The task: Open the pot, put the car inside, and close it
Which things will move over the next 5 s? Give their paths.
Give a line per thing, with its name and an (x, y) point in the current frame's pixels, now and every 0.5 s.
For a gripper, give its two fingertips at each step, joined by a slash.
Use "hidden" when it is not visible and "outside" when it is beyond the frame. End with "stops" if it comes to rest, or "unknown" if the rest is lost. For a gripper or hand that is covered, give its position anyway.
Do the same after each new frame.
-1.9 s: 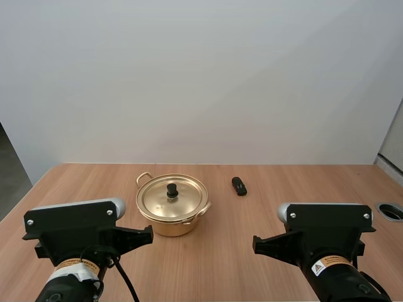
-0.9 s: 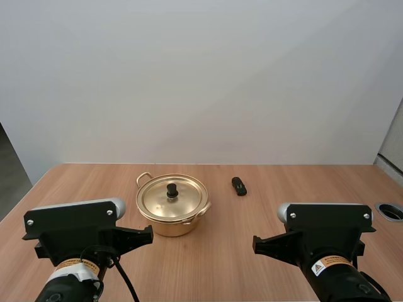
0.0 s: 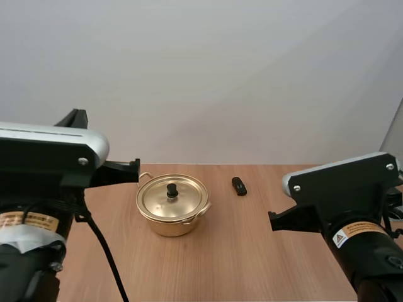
gold pot lid with black knob: (172, 197) (172, 197) (172, 197) (172, 197) (171, 196) (166, 159) (158, 96) (151, 33) (150, 10) (153, 13) (156, 16)
black toy car: (239, 186) (239, 186) (239, 186) (239, 186) (239, 186) (239, 186) (239, 186) (239, 186) (239, 184) (239, 181) (231, 162)
robot's left gripper: (96, 155)/(96, 155) (110, 76)/(110, 76) (153, 125)/(178, 137) (158, 160)/(184, 166) (158, 180)/(178, 185) (164, 189)/(177, 192) (179, 140)/(188, 142) outside/(150, 2) outside outside/(154, 0) (139, 1)/(156, 4)
robot's right gripper: (302, 192)/(302, 192) (310, 149)/(310, 149) (277, 161)/(277, 161) (276, 160)/(276, 160) (276, 160)/(276, 160) (276, 160)/(276, 160) (264, 167)/(264, 167) (239, 139)/(261, 135) (233, 165)/(251, 163) (232, 182)/(249, 179) (224, 162)/(235, 160)

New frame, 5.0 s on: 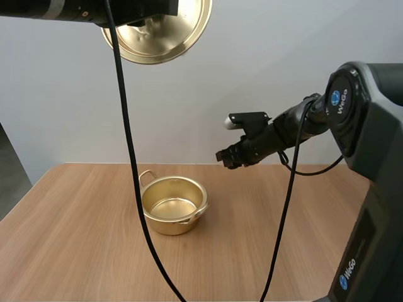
gold pot lid with black knob: (156, 16) (155, 25) (158, 82) (167, 147) (172, 187) (172, 196) stops
black toy car: (231, 162) (172, 182) (171, 204) (172, 214) hidden hidden hidden hidden hidden hidden hidden
robot's left gripper: (139, 1)/(156, 4) outside/(156, 1) (144, 38)/(159, 41) (161, 153)/(171, 156) (165, 180)/(174, 183) (166, 189)/(182, 195) (144, 108)/(172, 118) (106, 123)/(142, 121) (74, 187)/(116, 183) (80, 202)/(123, 198) (88, 217)/(115, 211)
robot's right gripper: (224, 162)/(235, 160) (169, 196)/(176, 189) (192, 182)/(192, 182) (258, 170)/(258, 170) (257, 159)/(257, 159) (257, 155)/(257, 155) (256, 144)/(256, 144) (251, 114)/(251, 114) (280, 180)/(280, 180) (259, 202)/(259, 202) (288, 215)/(288, 215)

